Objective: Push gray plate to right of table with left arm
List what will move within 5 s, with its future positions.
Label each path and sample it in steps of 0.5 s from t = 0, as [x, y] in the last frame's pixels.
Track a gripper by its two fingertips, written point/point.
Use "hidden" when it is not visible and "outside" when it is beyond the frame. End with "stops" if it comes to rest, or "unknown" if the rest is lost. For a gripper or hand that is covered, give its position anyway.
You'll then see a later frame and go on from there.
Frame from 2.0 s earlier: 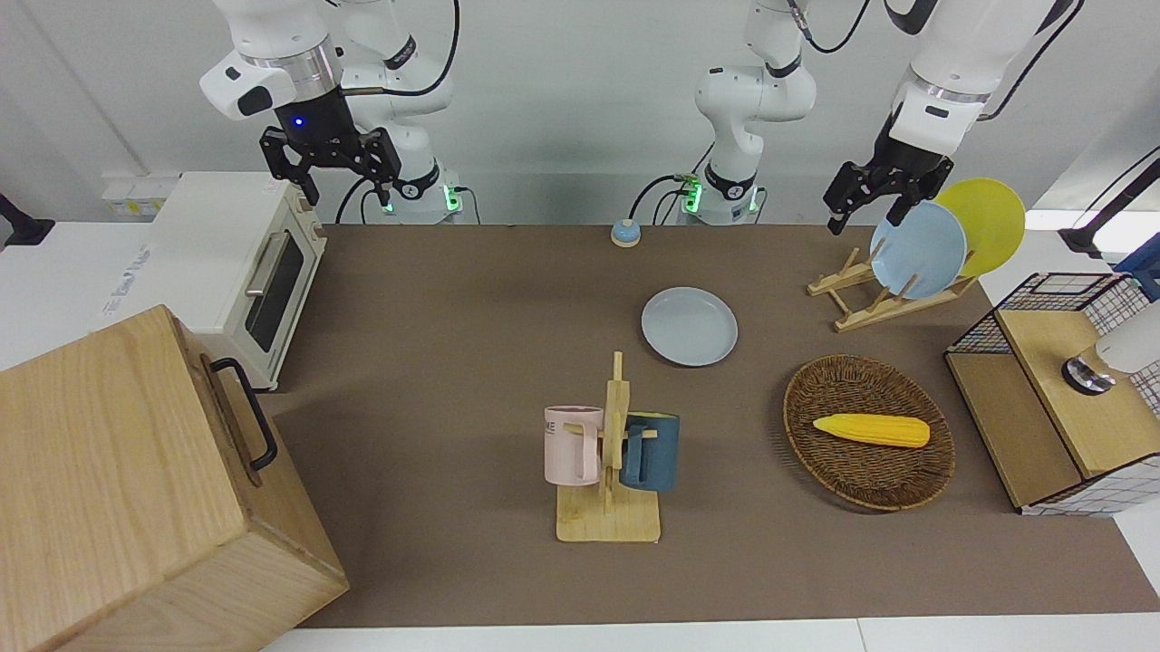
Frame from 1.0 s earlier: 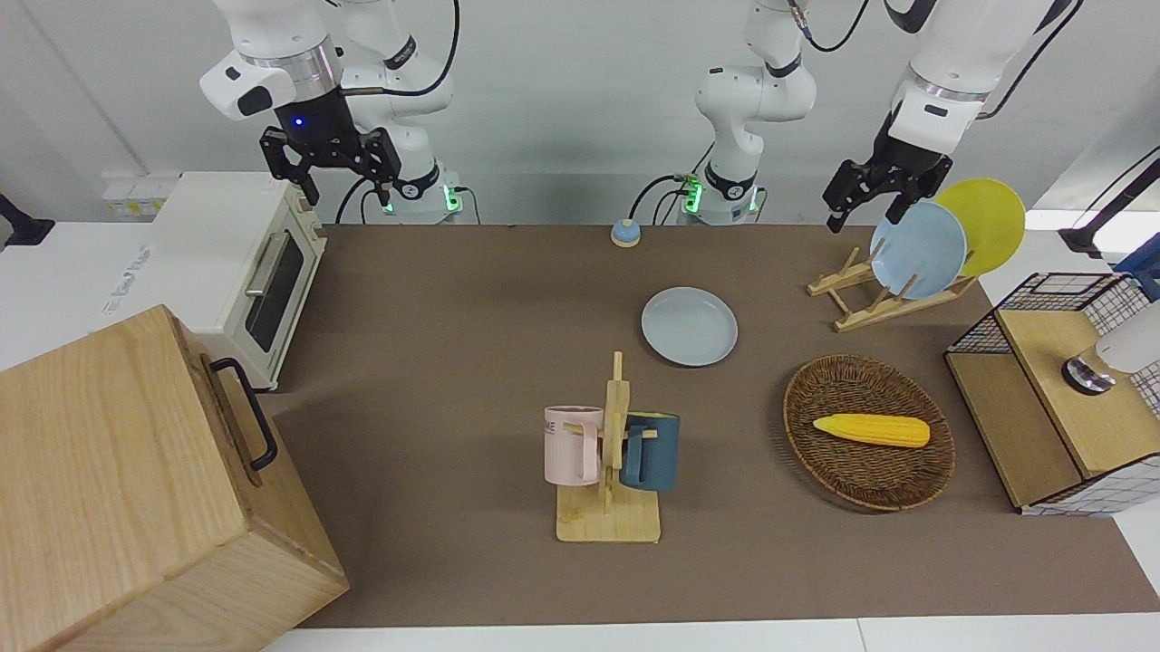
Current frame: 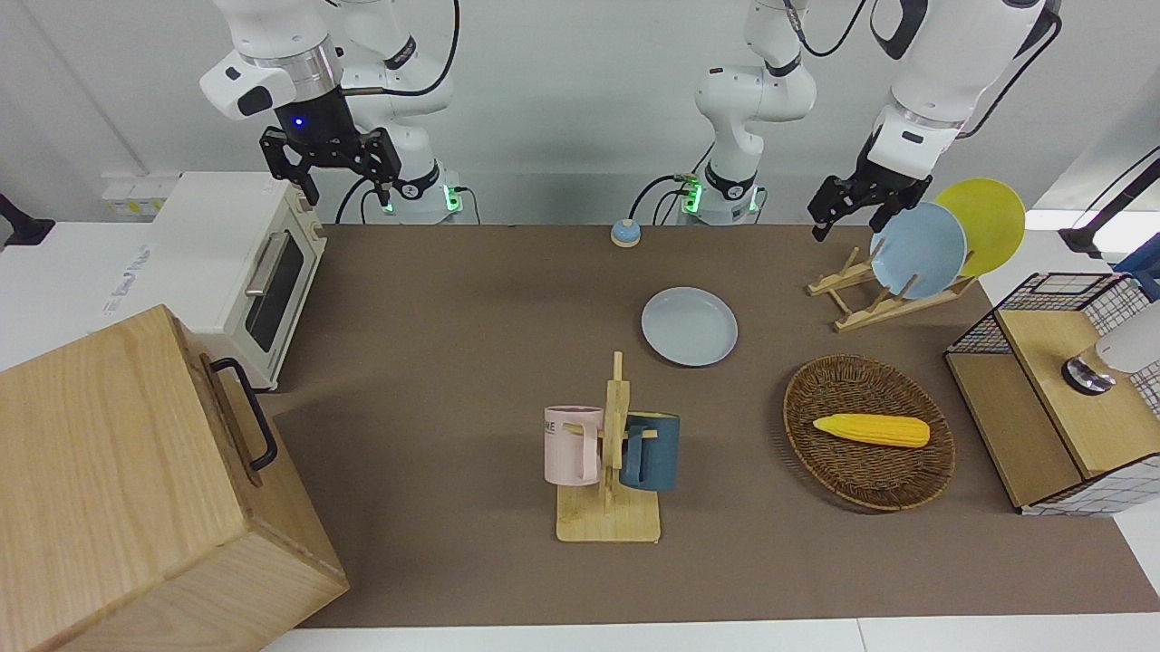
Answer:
gray plate: [689, 326] [689, 326] [689, 326] [689, 326] [689, 326] [689, 326] [689, 326] [683, 326] [675, 326] [668, 326] [638, 323]
robot's left gripper: [820, 236]/[873, 228] [789, 277]/[836, 267] [753, 292]/[796, 283] [731, 305]/[771, 297] [713, 311]/[750, 302] [715, 318]/[742, 311] [726, 318]/[729, 318] [727, 318]/[728, 317] [725, 318]/[726, 317] [705, 316]/[706, 316] [673, 313]/[674, 313]

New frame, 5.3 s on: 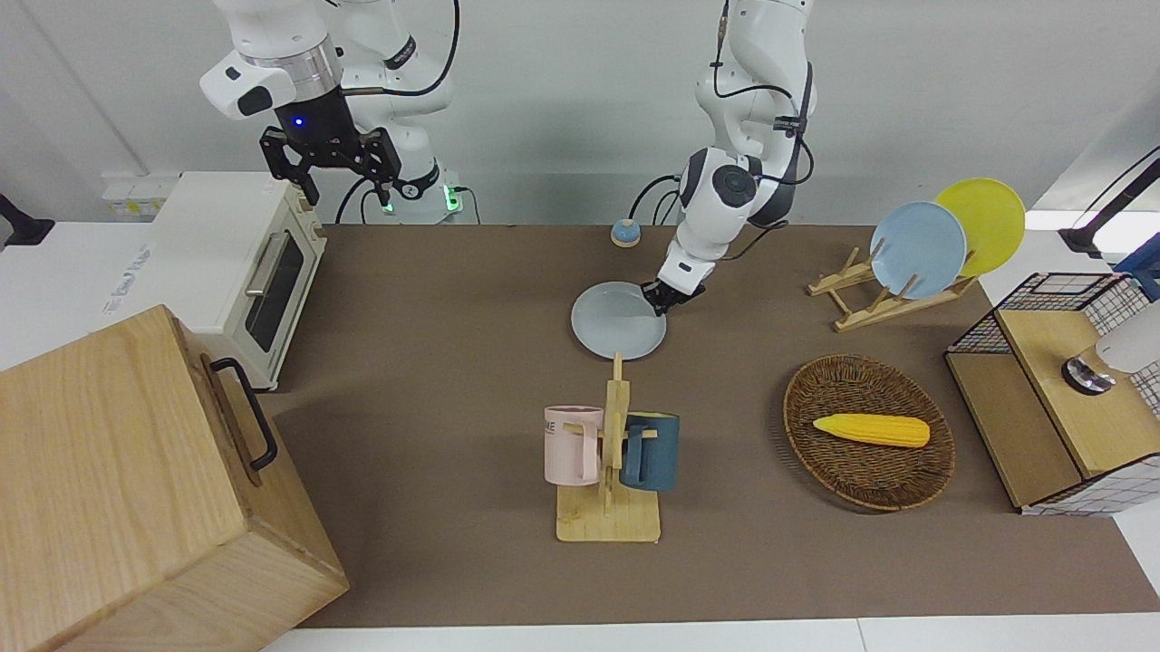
gray plate: [618, 321] [596, 319] [574, 318] [552, 317] [527, 321] [503, 326] [493, 328] stops
robot's left gripper: [655, 313]/[657, 313] [631, 314]/[633, 314] [612, 314]/[614, 314] [595, 314]/[597, 314] [571, 317]/[572, 317] [547, 322]/[548, 322] [537, 324]/[539, 324] [521, 320]/[546, 321] [524, 304]/[564, 306] [560, 303]/[602, 304] [637, 291]/[681, 290]

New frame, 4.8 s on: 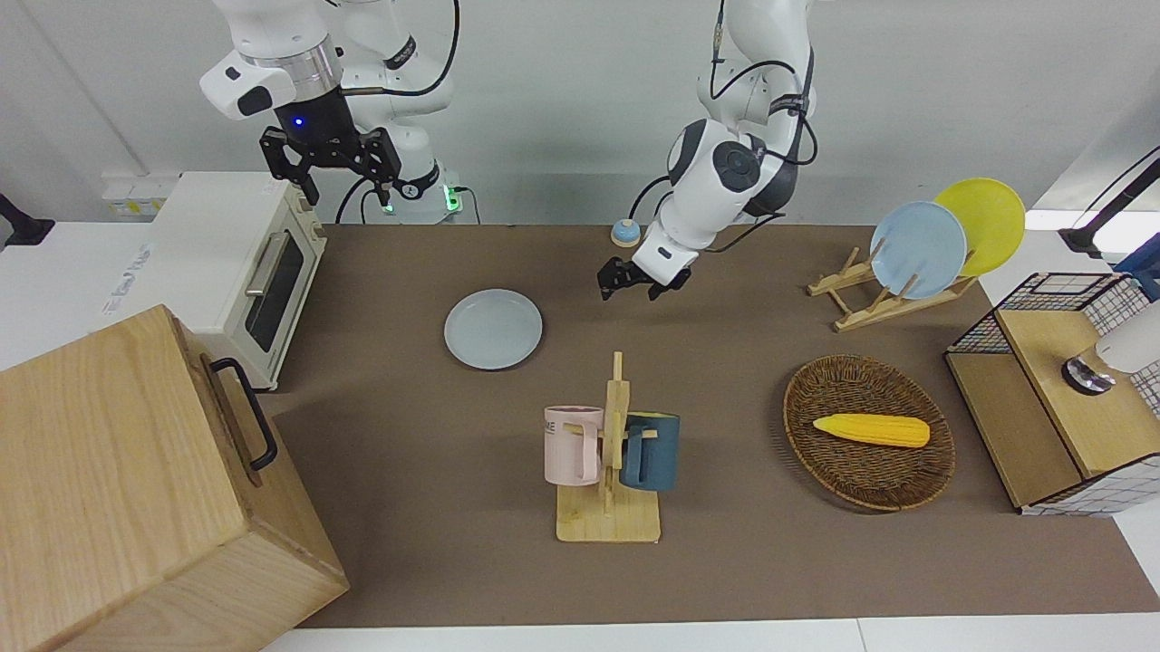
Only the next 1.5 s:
robot's left gripper: [609, 296]/[652, 296] [679, 288]/[724, 287] [751, 272]/[800, 269] [811, 235]/[865, 231]

